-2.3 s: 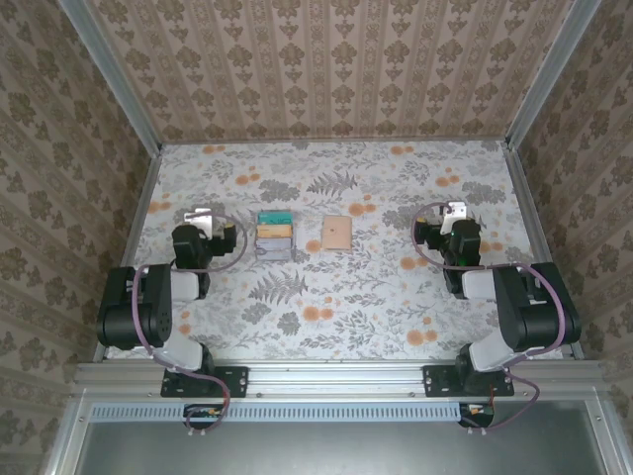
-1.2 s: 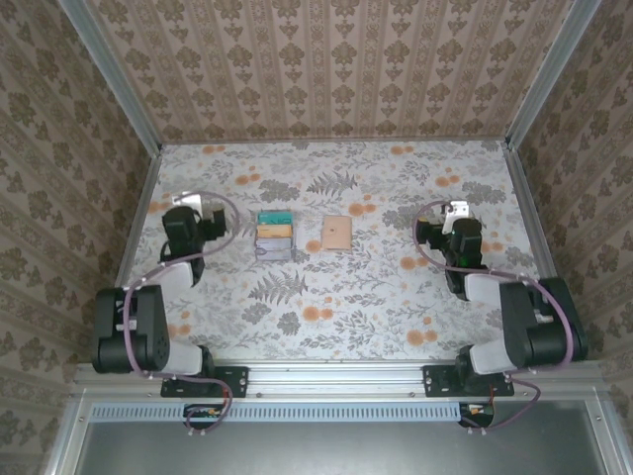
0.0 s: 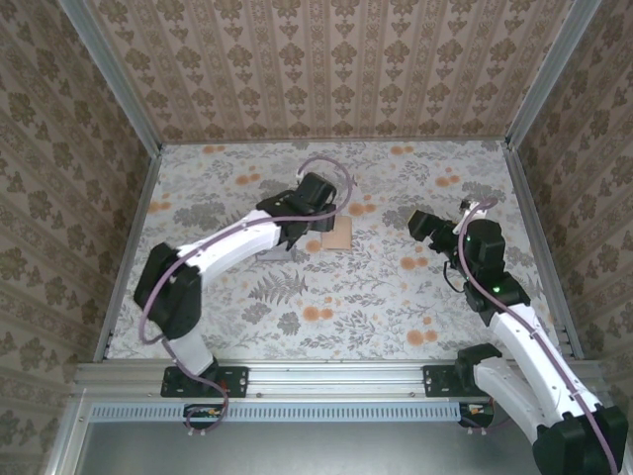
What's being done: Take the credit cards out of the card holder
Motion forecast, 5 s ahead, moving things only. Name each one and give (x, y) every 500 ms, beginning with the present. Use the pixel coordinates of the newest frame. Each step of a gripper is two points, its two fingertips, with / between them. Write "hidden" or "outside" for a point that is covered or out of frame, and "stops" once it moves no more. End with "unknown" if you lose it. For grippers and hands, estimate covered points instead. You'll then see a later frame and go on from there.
tan card holder: (336, 233) (337, 233) (337, 233) (337, 234) (340, 248) (343, 263) (333, 271) (322, 279) (312, 287) stops
robot's left gripper: (297, 209)/(324, 213) (325, 226)/(340, 230) (325, 229)/(339, 234) (328, 231)/(334, 233) (332, 233)/(332, 233) (334, 261)/(334, 261) (324, 257)/(324, 257) (304, 268)/(304, 268) (274, 282)/(274, 282) (273, 287)/(273, 287) (276, 288)/(276, 288)
robot's right gripper: (416, 213)/(446, 223) (419, 216)/(449, 226) (421, 216)/(451, 227) (422, 216)/(451, 227) (415, 220)/(444, 230) (381, 248)/(411, 251) (362, 266)/(393, 263) (348, 274)/(367, 273) (339, 288)/(350, 288) (333, 288)/(340, 289) (334, 281)/(334, 281)

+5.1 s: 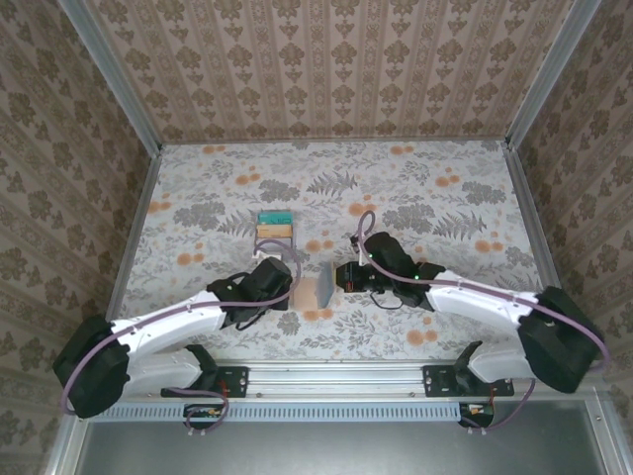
tan card holder: (312, 290) (319, 301) (320, 305) (319, 306) (317, 307) (315, 308) (315, 307) (313, 305) (311, 302) (314, 304) (318, 305)
robot's left gripper: (279, 289)/(279, 289) (284, 291)/(284, 291) (273, 293)/(273, 293) (278, 287)/(291, 289) (281, 298)/(287, 299) (278, 304)/(281, 305) (278, 305)/(280, 305) (279, 304)/(281, 305) (287, 301)/(289, 301) (277, 302)/(289, 303) (278, 296)/(292, 297)
robot's right gripper: (335, 277)/(335, 277) (330, 289)/(338, 288) (352, 303)/(363, 303) (342, 306)/(352, 306) (340, 306)/(349, 306) (341, 306)/(351, 307) (341, 308)/(350, 309) (340, 308)/(341, 308) (326, 293)/(326, 293) (328, 296)/(328, 296) (343, 304)/(350, 303)

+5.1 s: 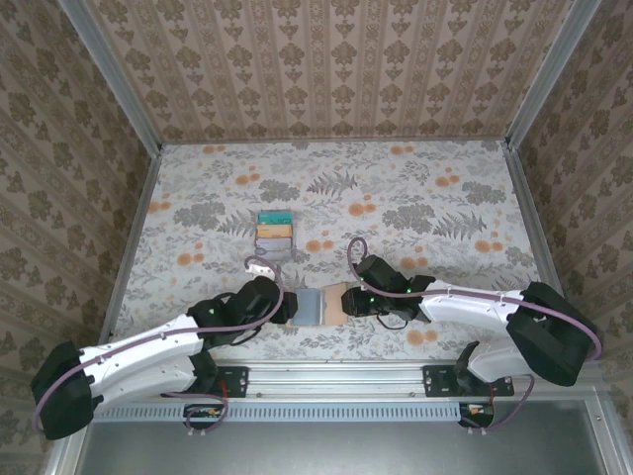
robot's left gripper: (279, 298)/(293, 298) (287, 302)/(298, 303) (289, 301)/(301, 301) (296, 298)/(306, 299) (293, 303)/(303, 304) (290, 307)/(300, 307) (295, 307)/(307, 307) (306, 306)/(321, 306) (324, 310)/(336, 312) (298, 296)/(305, 296) (291, 307)/(297, 307)
robot's right gripper: (345, 304)/(352, 303) (346, 304)/(353, 303) (350, 305)/(360, 303) (340, 298)/(348, 296) (342, 308)/(348, 306) (342, 308)/(348, 307) (342, 309)/(348, 307) (342, 308)/(348, 307) (351, 298)/(358, 297) (340, 297)/(347, 297) (317, 307)/(324, 307)

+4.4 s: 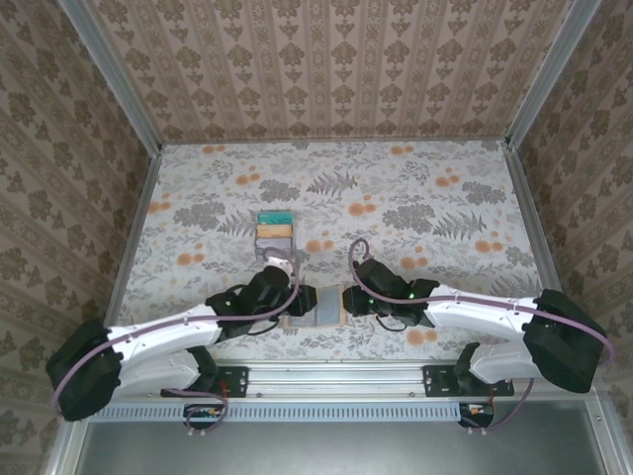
pale lavender credit card: (302, 309) (304, 309) (304, 309) (304, 309) (304, 308) (304, 307) (305, 307) (306, 307) (306, 307) (311, 307) (315, 307)
robot's left gripper: (307, 294)/(315, 294) (292, 306)/(297, 306) (292, 309)/(296, 309) (293, 309)/(295, 308) (293, 308)/(294, 308) stops
robot's right gripper: (346, 299)/(353, 298) (321, 306)/(328, 305) (314, 310)/(320, 310) (313, 309)/(319, 310) (316, 310)/(317, 310) (324, 306)/(324, 306) (316, 304)/(320, 305) (314, 307)/(319, 308) (315, 308)/(316, 308) (320, 306)/(321, 306) (326, 306)/(326, 306)

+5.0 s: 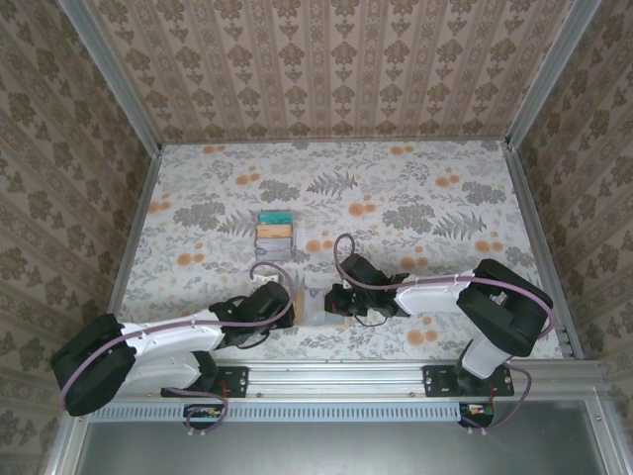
pale lavender credit card: (315, 307) (314, 307) (311, 307) (310, 307) (319, 307) (329, 297) (336, 281) (316, 253) (285, 232) (272, 233) (273, 237)
robot's left gripper: (289, 309)/(289, 309) (289, 309)/(289, 309) (289, 309)/(289, 309) (289, 310)/(289, 309) (288, 310)/(288, 310) (280, 313)/(283, 312) (261, 289)/(293, 285) (229, 279)/(264, 273) (217, 288)/(253, 281) (212, 291)/(248, 283) (209, 293)/(245, 285)
robot's right gripper: (326, 306)/(326, 306) (324, 305)/(329, 306) (320, 305)/(325, 306) (319, 305)/(320, 306) (328, 306)/(328, 306) (344, 298)/(345, 298) (353, 285)/(353, 285) (331, 254)/(332, 253) (292, 232)/(292, 231) (279, 230)/(279, 230) (279, 235)/(279, 234)

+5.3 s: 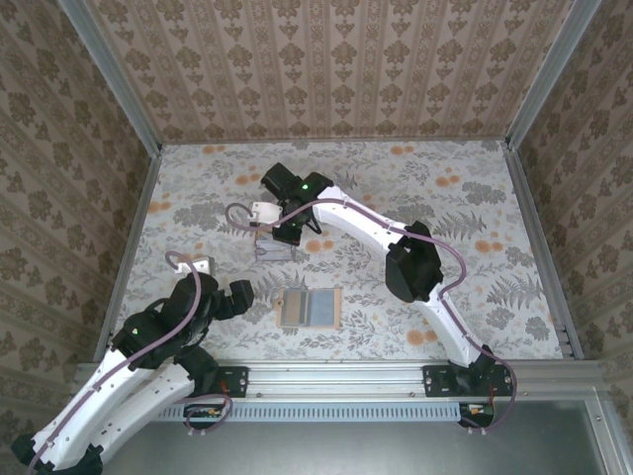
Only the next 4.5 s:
robot's left gripper: (209, 294)/(245, 286) (209, 294)/(245, 287) (210, 294)/(245, 286) (235, 294)/(261, 289) (272, 296)/(286, 295) (283, 300)/(296, 300) (283, 306)/(297, 305) (284, 307)/(300, 306) stops
robot's right gripper: (279, 237)/(279, 236) (279, 243)/(279, 242) (279, 239)/(280, 232) (304, 237)/(311, 229) (337, 292)/(345, 289) (335, 303)/(339, 302) stops

